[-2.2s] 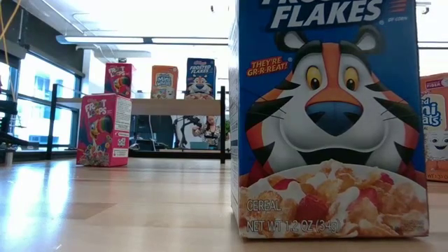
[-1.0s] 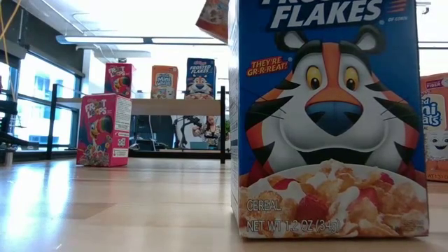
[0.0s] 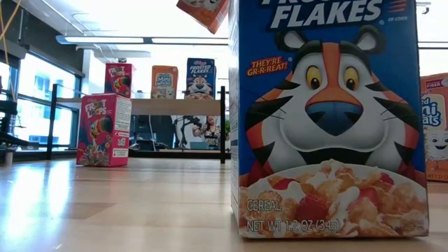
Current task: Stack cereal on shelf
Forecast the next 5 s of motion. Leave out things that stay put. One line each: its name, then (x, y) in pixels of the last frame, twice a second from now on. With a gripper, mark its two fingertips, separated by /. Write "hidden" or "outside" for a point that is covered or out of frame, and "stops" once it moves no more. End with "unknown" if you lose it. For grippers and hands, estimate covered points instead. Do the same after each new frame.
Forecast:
orange Mini-Wheats cereal box: (206, 6) (206, 6) (201, 5) (197, 4) (180, 5) (159, 6) (146, 7) (145, 7) (146, 6) (149, 7) (152, 10)
robot's right gripper: outside outside outside outside outside outside outside outside outside (358, 0)/(347, 22) (366, 29)/(352, 49)

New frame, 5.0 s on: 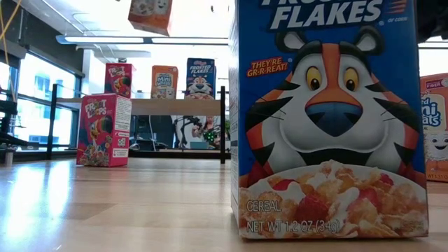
orange Mini-Wheats cereal box: (152, 10) (154, 15) (154, 29) (158, 52) (156, 69) (156, 72) (161, 76) (163, 78) stops
robot's left gripper: outside outside (155, 18)/(155, 10) (155, 43)/(158, 38) (153, 59)/(157, 55) (153, 64)/(157, 60) (157, 70)/(161, 67) (157, 72)/(161, 69) (156, 72)/(162, 69) (148, 65)/(155, 61) (145, 45)/(149, 38)
robot's right gripper: (366, 29)/(352, 49) (378, 46)/(357, 67) (380, 53)/(358, 73) stops

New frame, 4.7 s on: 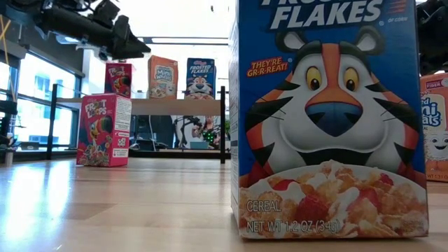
robot's left gripper: (144, 55)/(150, 51) (148, 52)/(151, 45) (158, 74)/(164, 71) (158, 83)/(166, 81) (157, 83)/(165, 81) (159, 78)/(165, 75) (145, 67)/(143, 62) (130, 74)/(119, 68) (126, 92)/(111, 87) (122, 109)/(106, 107) (117, 120)/(105, 120)

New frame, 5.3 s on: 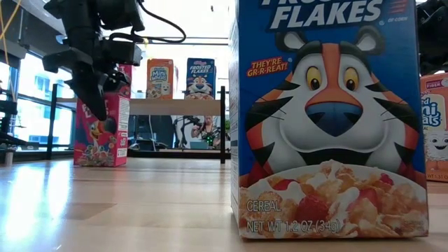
pink Froot Loops cereal box: (102, 130) (98, 129) (90, 104) (96, 73) (103, 55) (107, 61) (111, 71) (113, 74) (113, 75) stops
robot's left gripper: (115, 120)/(106, 120) (112, 120)/(103, 119) (103, 98)/(94, 96) (104, 62)/(96, 60) (112, 47)/(106, 48) (116, 56)/(111, 57) (117, 67)/(113, 67) (119, 70)/(115, 70) (120, 70)/(115, 70) (120, 70)/(114, 70) (119, 65)/(113, 66)

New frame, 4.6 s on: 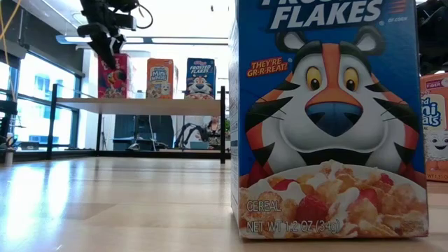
robot's left gripper: (120, 70)/(114, 70) (118, 63)/(113, 64) (116, 49)/(113, 51) (130, 38)/(128, 37) (143, 34)/(140, 28) (148, 22)/(145, 10) (145, 11)/outside (150, 0)/outside (153, 6)/outside (156, 13)/outside (157, 12)/outside
robot's right gripper: (380, 54)/(358, 75) (380, 54)/(358, 75) (380, 54)/(358, 75) (380, 54)/(358, 75) (380, 54)/(358, 75) (380, 54)/(358, 75) (379, 51)/(358, 75) (375, 48)/(357, 76) (372, 4)/(353, 33) outside/(352, 21) (345, 5)/(353, 23)

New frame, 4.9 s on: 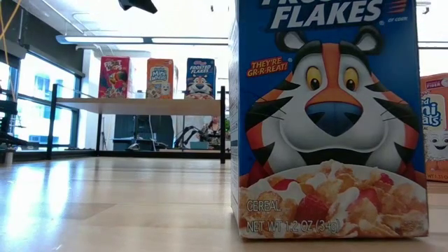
robot's left gripper: (157, 12)/outside (158, 12)/outside (160, 17)/(155, 4) (161, 19)/(157, 7) (165, 23)/(162, 14) (166, 22)/(164, 13) (166, 24)/(165, 15) (167, 24)/(166, 16) (166, 24)/(166, 16) (167, 23)/(165, 15) (167, 19)/(165, 7)
robot's right gripper: (347, 2)/(352, 21) (346, 36)/(362, 48) (347, 72)/(369, 77) (352, 97)/(376, 97) (340, 106)/(363, 107) (342, 123)/(365, 122) (344, 131)/(365, 129) (348, 131)/(361, 129) (347, 131)/(359, 130) (333, 123)/(342, 123) (305, 109)/(312, 113)

